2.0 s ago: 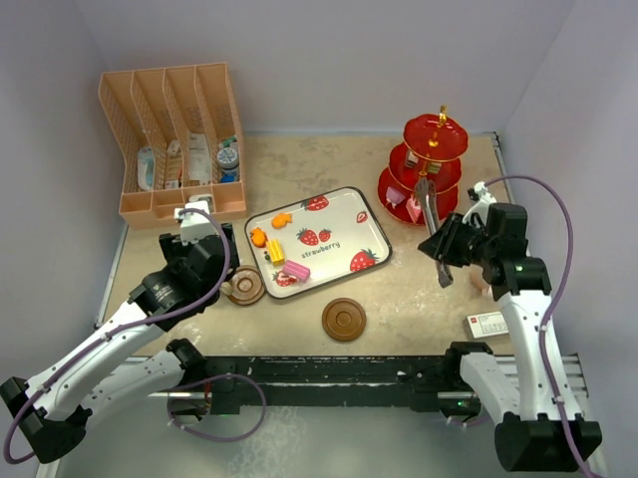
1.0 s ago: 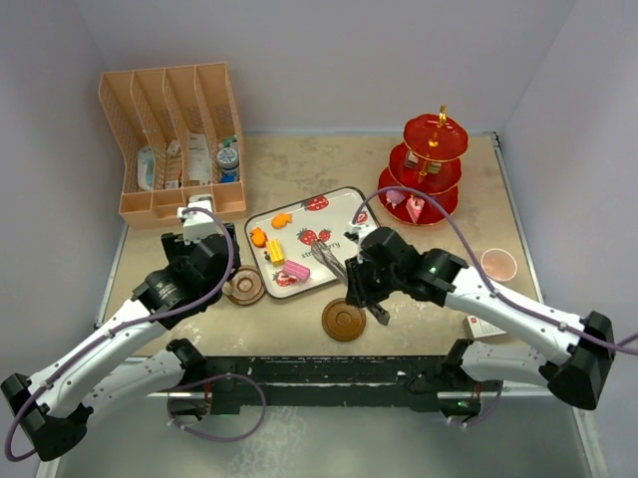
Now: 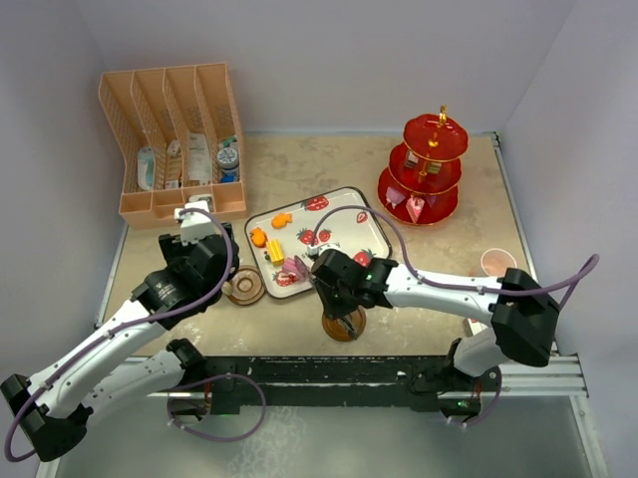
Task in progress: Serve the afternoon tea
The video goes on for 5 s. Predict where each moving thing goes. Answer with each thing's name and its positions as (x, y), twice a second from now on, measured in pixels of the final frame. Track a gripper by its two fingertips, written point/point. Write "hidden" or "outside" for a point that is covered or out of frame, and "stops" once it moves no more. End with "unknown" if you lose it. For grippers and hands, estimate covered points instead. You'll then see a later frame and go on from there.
metal tongs: (325, 296) (334, 284) (329, 286) (323, 287) (320, 288) (324, 284) (331, 278) (338, 269) (337, 278) (336, 283) (334, 285)
robot's right gripper: (327, 313)/(333, 311) (335, 301)/(341, 299) (325, 304)/(331, 301) (321, 313)/(326, 310) (321, 306)/(326, 303) (326, 302)/(331, 299) (332, 296)/(337, 293) (339, 287)/(345, 284) (338, 289)/(348, 284) (336, 302)/(346, 297) (335, 306)/(344, 300)

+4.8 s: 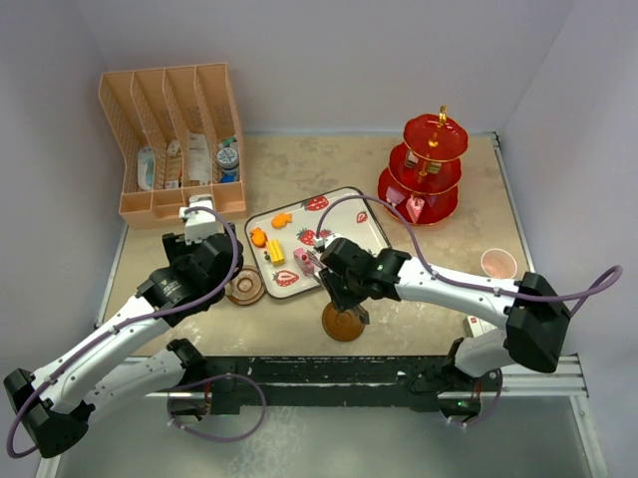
metal tongs: (334, 285) (333, 286) (348, 265) (366, 239) (409, 226) (428, 218) (430, 215) (428, 213) (429, 211) (430, 214) (429, 216)
pink rectangular cake: (304, 261) (305, 259) (323, 228) (346, 189) (399, 176) (420, 173) (421, 172) (419, 171) (420, 170) (420, 174) (418, 178)
robot's right gripper: (335, 305)/(345, 300) (336, 305)/(343, 301) (334, 306)/(343, 301) (352, 268)/(360, 266) (401, 242)/(408, 243) (428, 232)/(436, 234) (422, 229)/(429, 231) (421, 229)/(428, 231) (422, 225)/(430, 226) (422, 228)/(430, 230) (419, 231)/(430, 233)

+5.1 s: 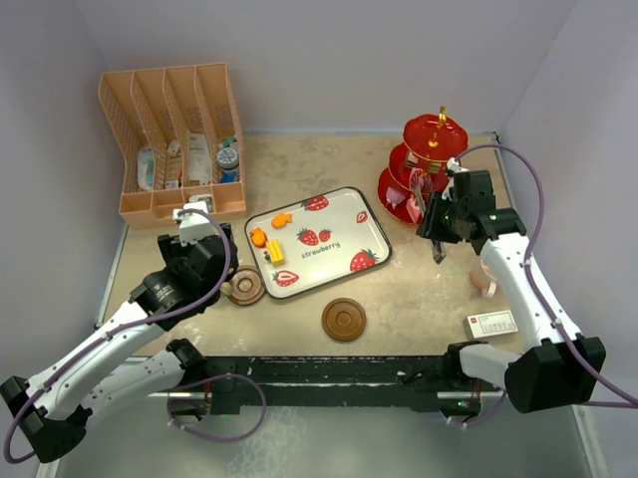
metal tongs: (429, 216) (429, 215) (432, 212) (415, 228) (378, 246) (347, 262) (315, 277) (299, 283) (311, 273) (312, 264) (315, 265)
yellow rectangular cake: (274, 252) (274, 252) (274, 252) (274, 252) (274, 252) hidden hidden hidden (291, 244) stops
robot's left gripper: (187, 250)/(223, 242) (187, 250)/(223, 243) (187, 250)/(223, 243) (187, 250)/(223, 242) (186, 250)/(222, 242) (168, 252)/(204, 239) stops
robot's right gripper: (419, 231)/(430, 233) (419, 229)/(431, 231) (421, 228)/(432, 230) (407, 245)/(417, 245) (375, 265)/(385, 262) (309, 305)/(318, 300) (291, 295)/(301, 290) (297, 299)/(307, 293) (313, 288)/(323, 284) (313, 283)/(323, 280) (308, 281)/(317, 277)

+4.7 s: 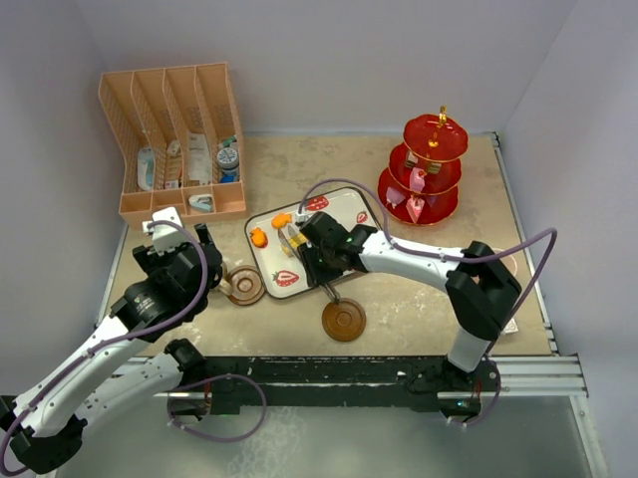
metal tongs: (310, 263) (320, 268) (330, 273) (329, 273) (325, 273) (318, 271) (315, 262) (333, 256) (365, 250) (413, 236) (435, 222)
yellow rectangular cake: (293, 243) (293, 243) (292, 243) (292, 243) (292, 243) (288, 243) (284, 238) (304, 230) (343, 219) (400, 197) (426, 185)
robot's right gripper: (310, 284)/(319, 280) (312, 268)/(321, 265) (330, 291)/(339, 291) (321, 287)/(331, 288) (318, 291)/(328, 292) (311, 288)/(320, 290) (307, 278)/(313, 279) (328, 273)/(334, 273) (363, 264)/(370, 263) (408, 251)/(416, 251) (437, 236)/(446, 237)

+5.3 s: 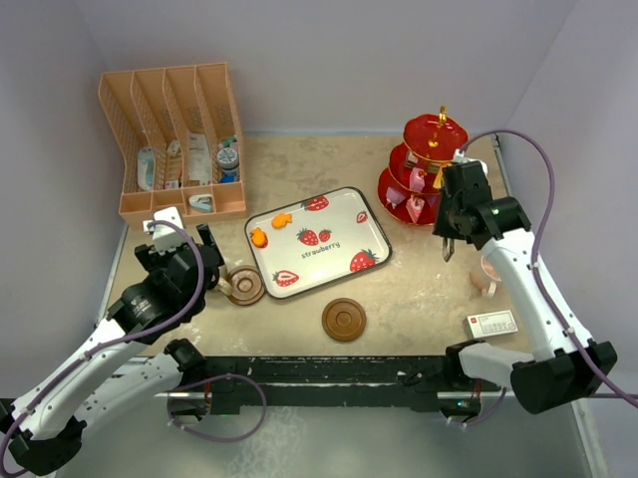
metal tongs: (448, 213) (443, 211) (440, 208) (439, 204) (442, 212) (424, 218) (397, 227) (349, 243) (306, 250) (290, 242) (289, 240)
robot's right gripper: (440, 227)/(448, 229) (434, 224)/(441, 225) (433, 225)/(442, 226) (431, 217)/(444, 219) (429, 223)/(441, 225) (416, 234)/(426, 235) (400, 242)/(409, 241) (345, 266)/(355, 263) (303, 265)/(314, 263) (285, 253)/(294, 251) (282, 261)/(291, 258)

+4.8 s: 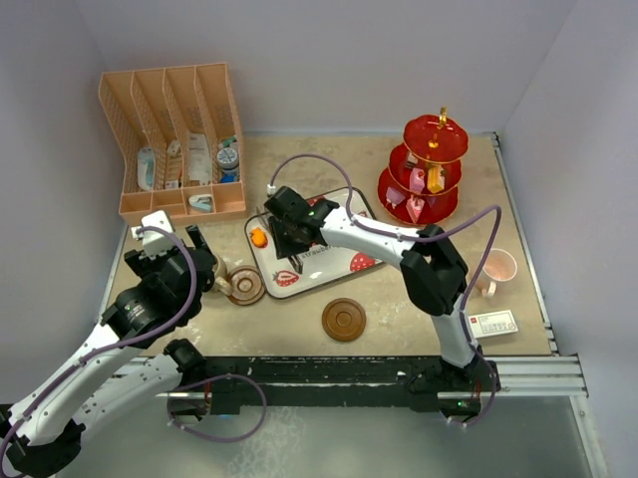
metal tongs: (283, 240) (300, 240) (316, 239) (333, 228) (328, 235) (323, 246) (318, 241) (310, 246) (310, 246) (310, 246) (323, 224)
orange fish-shaped pastry: hidden hidden (293, 220) (295, 220) (295, 220) (289, 221) (289, 222) (291, 220) hidden hidden (307, 189)
robot's right gripper: (279, 256)/(288, 253) (301, 272)/(310, 269) (316, 254)/(326, 252) (328, 245)/(336, 243) (327, 252)/(335, 250) (322, 263)/(330, 260) (319, 257)/(329, 254) (309, 263)/(321, 260) (303, 263)/(316, 260) (308, 263)/(317, 261) (319, 242)/(328, 241)

